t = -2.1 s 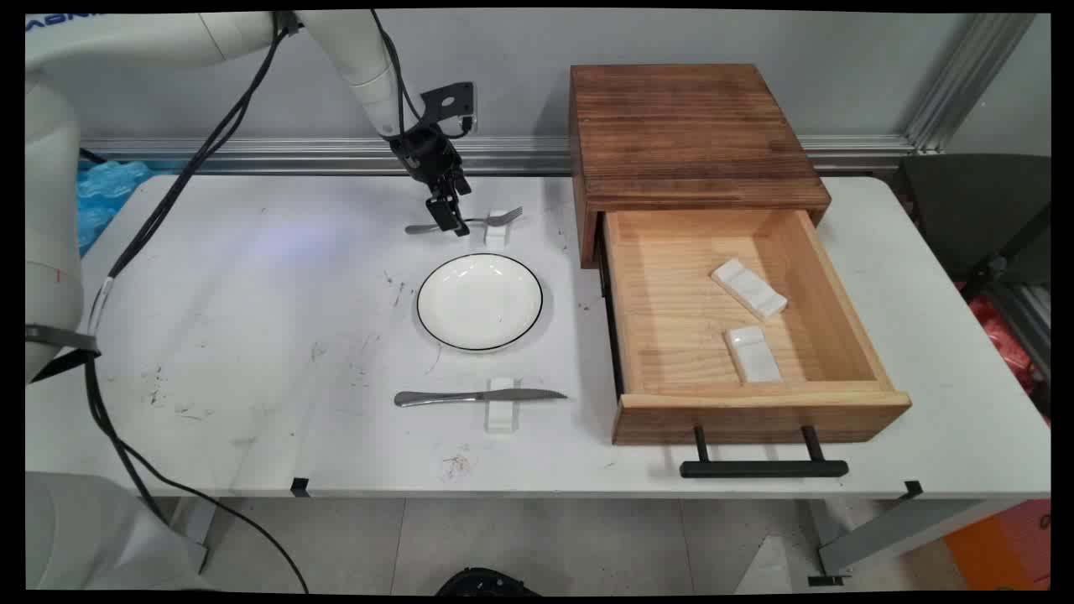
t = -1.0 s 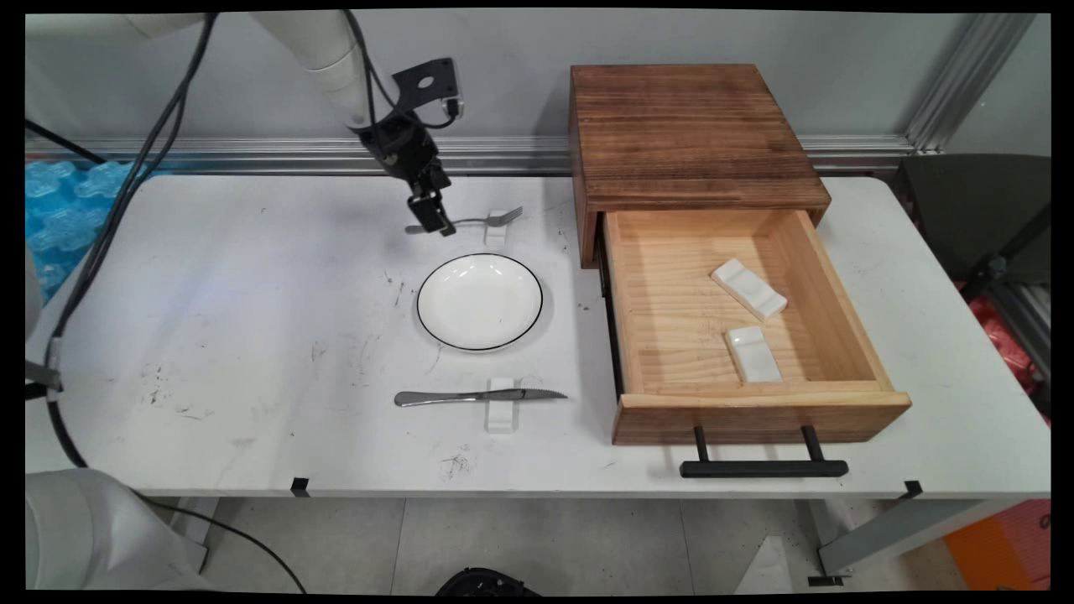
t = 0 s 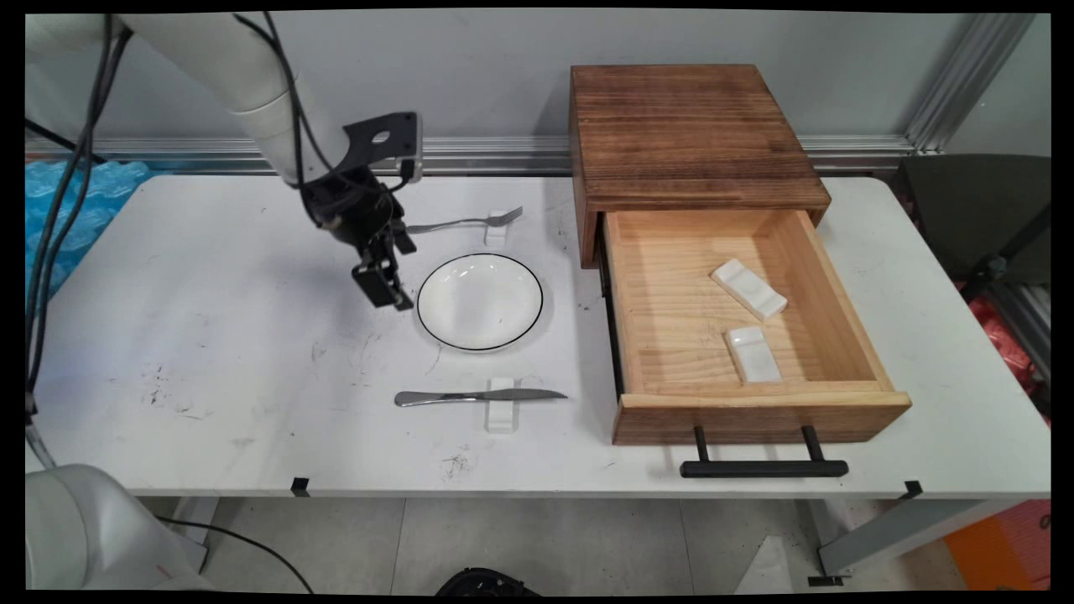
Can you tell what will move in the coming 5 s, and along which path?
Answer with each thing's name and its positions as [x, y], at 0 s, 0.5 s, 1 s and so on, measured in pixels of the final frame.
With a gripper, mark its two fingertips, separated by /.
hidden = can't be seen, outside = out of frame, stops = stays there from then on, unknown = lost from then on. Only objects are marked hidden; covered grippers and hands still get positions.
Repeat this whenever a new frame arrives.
robot gripper: [404, 309]/[409, 252] [402, 340]/[410, 280] [409, 367]/[417, 304] [428, 387]/[433, 321] [442, 402]/[448, 335] [450, 415]/[453, 348] [457, 420]/[459, 354] [459, 422]/[461, 357] [458, 423]/[462, 357] [461, 421]/[466, 365] [464, 414]/[467, 378]

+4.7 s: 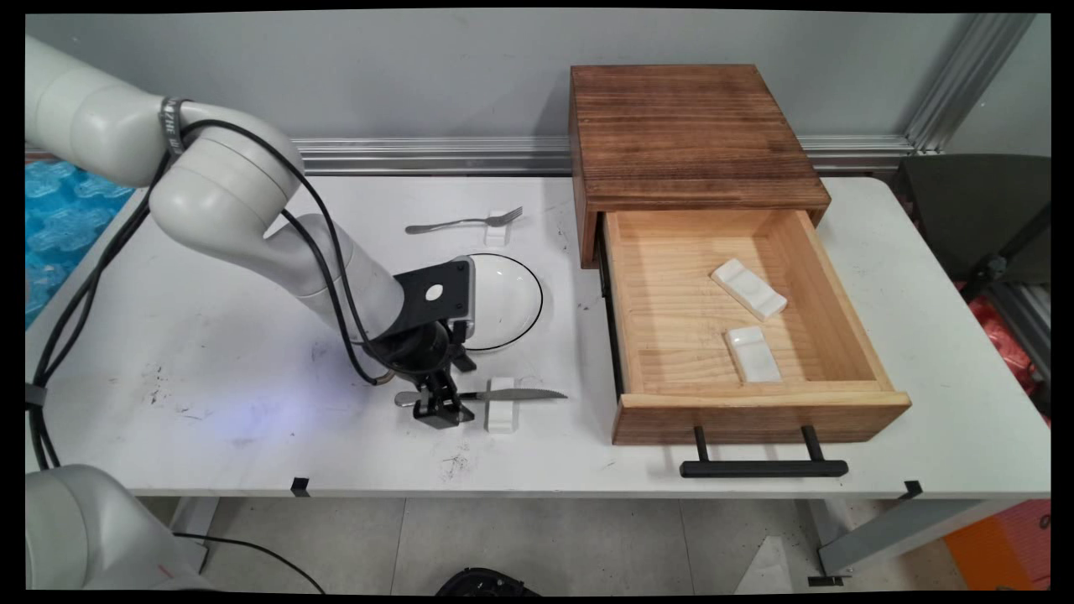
silver table knife: [480, 396] [480, 396] [482, 385] [487, 356] [492, 328] [560, 298] [654, 277] [730, 277] [763, 292] [764, 312] [749, 327]
robot gripper: [463, 419]/[468, 371] [464, 410]/[466, 384] [467, 393]/[467, 381] [472, 365]/[472, 353] [477, 336]/[477, 325] [543, 307]/[542, 295] [633, 286]/[632, 274] [707, 287]/[706, 275] [742, 302]/[740, 290] [744, 322]/[742, 310] [732, 338]/[728, 327]

